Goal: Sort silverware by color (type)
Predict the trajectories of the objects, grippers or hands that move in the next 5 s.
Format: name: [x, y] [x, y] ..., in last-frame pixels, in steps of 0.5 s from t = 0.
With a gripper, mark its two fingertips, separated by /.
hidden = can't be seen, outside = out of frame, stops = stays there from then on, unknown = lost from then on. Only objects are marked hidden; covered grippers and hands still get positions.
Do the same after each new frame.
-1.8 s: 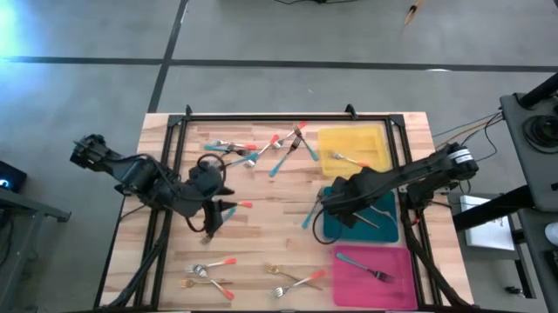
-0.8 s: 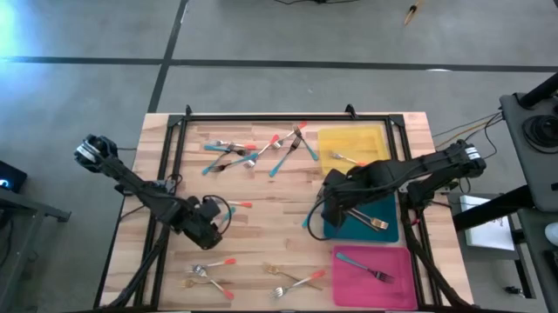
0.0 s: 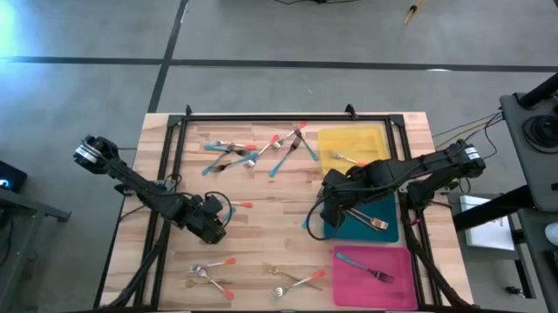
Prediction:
dark fork with teal handle: [219, 225] [219, 225] [220, 224] [230, 226] [240, 215] [251, 196] [261, 180] [264, 180] stops
robot's left gripper: [218, 219]/[223, 225] [217, 218]/[222, 224] [221, 222]/[221, 223] [231, 225]/[231, 225] [249, 196]/[249, 196] [255, 178]/[255, 178] [265, 175]/[265, 175] [267, 172]/[267, 172] [274, 173]/[274, 173] [274, 174]/[274, 174] [263, 168]/[263, 168]
robot's right gripper: [331, 203]/[334, 198] [330, 203]/[333, 198] [331, 203]/[333, 198] [318, 202]/[321, 197] [285, 190]/[288, 186] [278, 169]/[282, 167] [275, 164]/[281, 161] [271, 161]/[276, 159] [272, 157]/[276, 156] [273, 159]/[273, 159] [289, 160]/[289, 160]

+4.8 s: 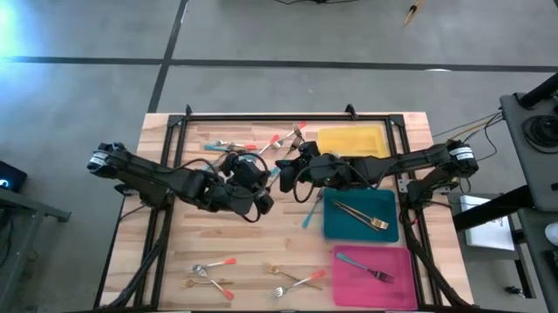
dark fork with teal handle: [263, 183] hidden hidden hidden hidden hidden [323, 177] stops
robot's left gripper: [270, 172]/[270, 172] [246, 168]/[247, 170] [227, 183]/[229, 187] [215, 193]/[217, 198] [213, 198]/[215, 203] [210, 199]/[213, 204] stops
robot's right gripper: [277, 160]/[277, 160] [305, 175]/[305, 175] [307, 199]/[307, 199] [310, 200]/[313, 194] [317, 209]/[314, 204] [306, 202]/[304, 198] [302, 184]/[302, 180] [307, 183]/[307, 178] [315, 180]/[316, 176] stops

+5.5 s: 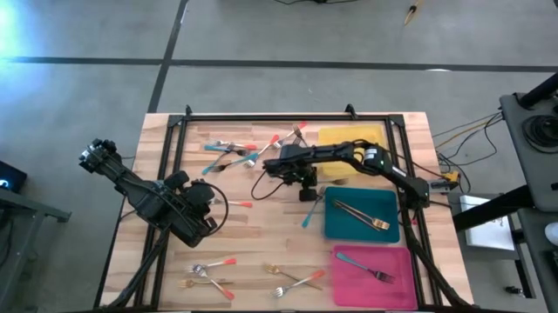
dark fork with teal handle: [323, 182] [296, 186] [290, 188] [290, 188] [286, 186] [282, 185] [300, 202] [349, 243] [361, 257] stops
dark fork with teal handle: [314, 208] [311, 210] [308, 211] [308, 212] [309, 215] stops
robot's left gripper: [207, 197]/[210, 201] [207, 197]/[210, 201] [207, 197]/[210, 201] [207, 197]/[210, 202] [207, 197]/[210, 202] [208, 198]/[210, 202] [206, 201]/[209, 205] [211, 203]/[214, 207] [223, 212]/[226, 216] [227, 220]/[229, 224] [216, 214]/[218, 219]
robot's right gripper: [314, 184]/[314, 184] [283, 187]/[283, 187] [281, 191]/[281, 188] [290, 189]/[290, 184] [290, 189]/[291, 188] [280, 182]/[280, 181] [298, 208]/[298, 208] [356, 260]/[356, 260] [370, 268]/[370, 266] [351, 260]/[350, 254] [310, 222]/[307, 219]

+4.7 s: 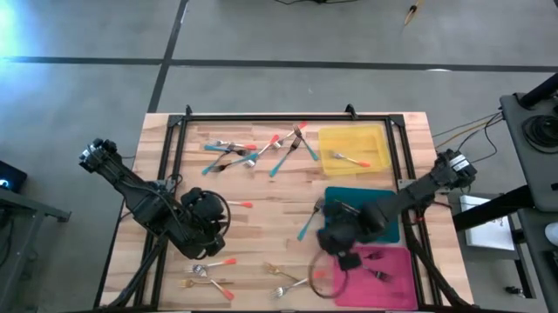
dark fork with teal handle: [310, 219] [310, 219] hidden hidden hidden hidden hidden hidden hidden [360, 270] [360, 275]
robot's left gripper: [225, 218]/[228, 223] [212, 208]/[214, 213] [210, 202]/[213, 206] [209, 201]/[212, 205] [209, 201]/[211, 206] [209, 201]/[211, 205] [209, 201]/[211, 206] [208, 203]/[211, 208] [216, 211]/[218, 215] [217, 222]/[219, 226] [204, 238]/[205, 243]
robot's right gripper: [329, 244]/[327, 239] [306, 214]/[304, 210] [312, 221]/[309, 218] [309, 224]/[306, 222] [308, 228]/[306, 225] [302, 228]/[301, 228] [287, 225]/[287, 225] [326, 259]/[326, 259] [362, 279]/[362, 279] [363, 276]/[363, 273] [340, 280]/[341, 273]

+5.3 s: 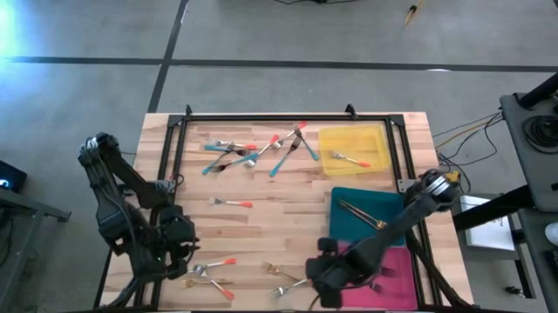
robot's right gripper: [317, 280]/[316, 274] [303, 293]/[302, 288] [300, 292]/[298, 287] [297, 284]/[296, 279] [295, 285]/[294, 280] [293, 278]/[292, 274] [294, 279]/[294, 274] [292, 282]/[292, 278] stops

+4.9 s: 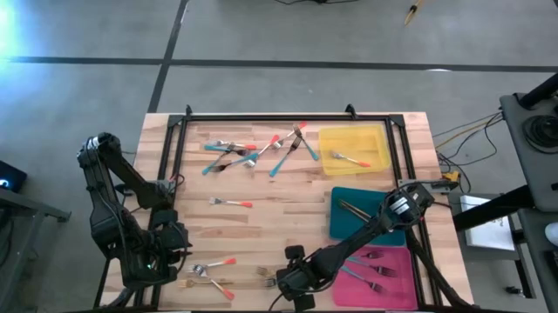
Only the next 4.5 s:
silver fork with red handle: [292, 278] [289, 283] [289, 281] [296, 243] [335, 163] [355, 152] [351, 161] stops
robot's left gripper: [191, 248]/[191, 253] [191, 248]/[191, 253] [191, 247]/[191, 253] [192, 235]/[193, 240] [191, 214]/[193, 218] [200, 177]/[204, 180] [209, 210]/[211, 214] [221, 210]/[221, 214] [226, 198]/[226, 202] [227, 204]/[227, 208]
robot's right gripper: [290, 283]/[289, 279] [288, 287]/[287, 283] [287, 284]/[287, 284] [292, 239]/[292, 239] [323, 165]/[324, 164] [349, 151]/[349, 150] [347, 151]/[349, 147] [346, 158]/[348, 153] stops

